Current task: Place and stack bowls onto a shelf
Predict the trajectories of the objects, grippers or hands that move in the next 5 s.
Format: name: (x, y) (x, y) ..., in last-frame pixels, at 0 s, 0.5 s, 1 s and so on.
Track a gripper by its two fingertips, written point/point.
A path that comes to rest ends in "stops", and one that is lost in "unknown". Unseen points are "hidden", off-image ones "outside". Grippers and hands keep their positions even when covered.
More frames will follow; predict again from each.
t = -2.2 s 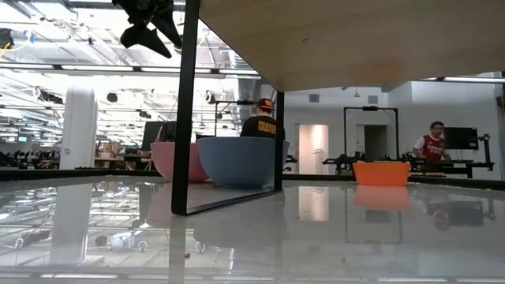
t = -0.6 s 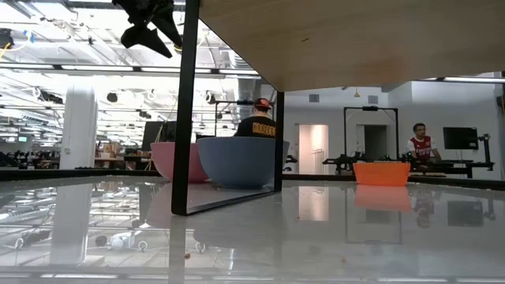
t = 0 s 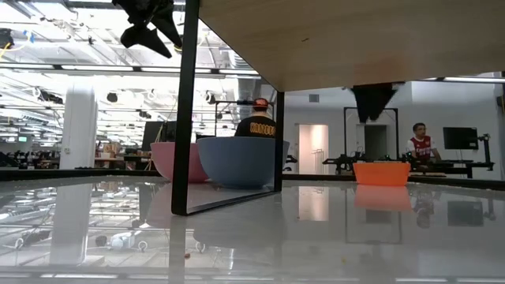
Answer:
robot's right gripper: (354, 135)/(364, 132) (345, 169)/(357, 165) (357, 188)/(363, 185) (342, 159)/(342, 159) (311, 31)/(311, 32) outside outside outside outside outside outside

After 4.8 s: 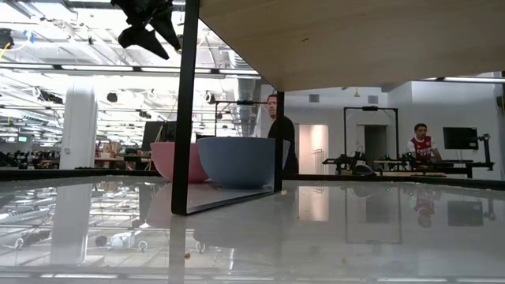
robot's left gripper: (169, 59)/(179, 50) (168, 59)/(178, 50) (168, 59)/(178, 50) (168, 59)/(178, 50) (168, 59)/(178, 49) (161, 63)/(171, 54) (156, 66)/(165, 57) stops
robot's right gripper: outside outside outside outside outside (220, 53)/(226, 60) (224, 138)/(226, 137) (234, 164)/(235, 161) (243, 160)/(243, 159) (248, 116)/(248, 116) (263, 63)/(263, 64)

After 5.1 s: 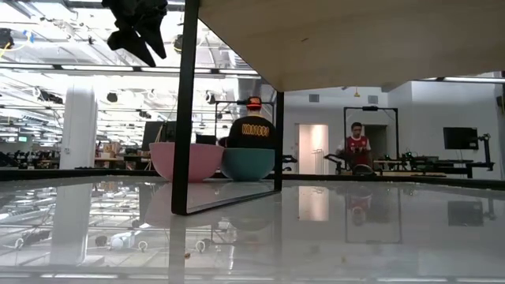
robot's left gripper: (155, 66)/(165, 59) (155, 66)/(164, 59) (155, 66)/(164, 59) (156, 66)/(165, 59) (156, 66)/(165, 59) (157, 65)/(166, 58) (158, 65)/(167, 57) (161, 63)/(169, 53) (165, 60)/(174, 50) (164, 66)/(171, 57) (169, 124)/(169, 121)
robot's right gripper: (272, 49)/(273, 50) outside outside outside outside outside outside outside outside outside outside

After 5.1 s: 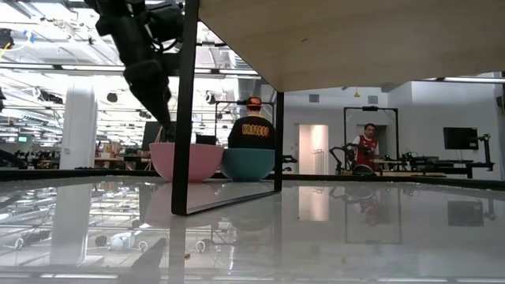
pink bowl: (186, 161) (186, 161) (172, 155) hidden hidden hidden hidden hidden hidden hidden hidden
robot's left gripper: (174, 128)/(172, 126) (176, 165)/(170, 169) (171, 162)/(171, 162) (179, 50)/(179, 50) outside outside outside outside outside outside outside

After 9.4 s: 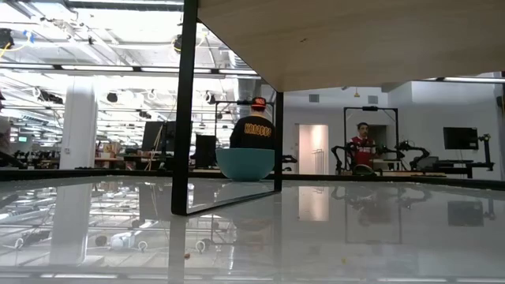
teal bowl: (246, 163) (246, 163) (246, 163) (244, 162) (241, 160) (221, 120) (207, 81) hidden hidden hidden hidden
robot's left gripper: outside outside (212, 25)/(208, 3) (225, 109)/(214, 108) (224, 162)/(217, 165) (207, 152)/(207, 152) outside outside outside outside outside
robot's right gripper: outside outside (295, 2)/(297, 5) (294, 22)/(299, 27) (305, 22)/(309, 27) (308, 16)/(311, 22) outside outside outside outside outside

